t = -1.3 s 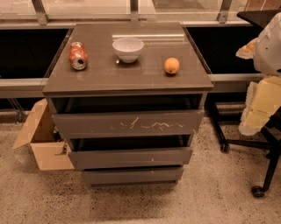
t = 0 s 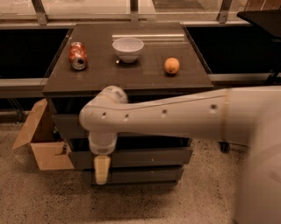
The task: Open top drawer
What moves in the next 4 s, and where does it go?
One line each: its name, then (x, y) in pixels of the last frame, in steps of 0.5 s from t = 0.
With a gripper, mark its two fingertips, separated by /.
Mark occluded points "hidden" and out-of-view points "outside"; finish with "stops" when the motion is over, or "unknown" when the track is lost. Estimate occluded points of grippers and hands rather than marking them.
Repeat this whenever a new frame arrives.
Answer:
robot gripper with yellow fingers: (101, 182)/(105, 141) (84, 176)/(88, 139) (76, 174)/(82, 138) (75, 175)/(81, 139) (75, 175)/(80, 140) (74, 176)/(79, 141) (74, 176)/(79, 141) (72, 177)/(78, 142) (72, 177)/(78, 142)

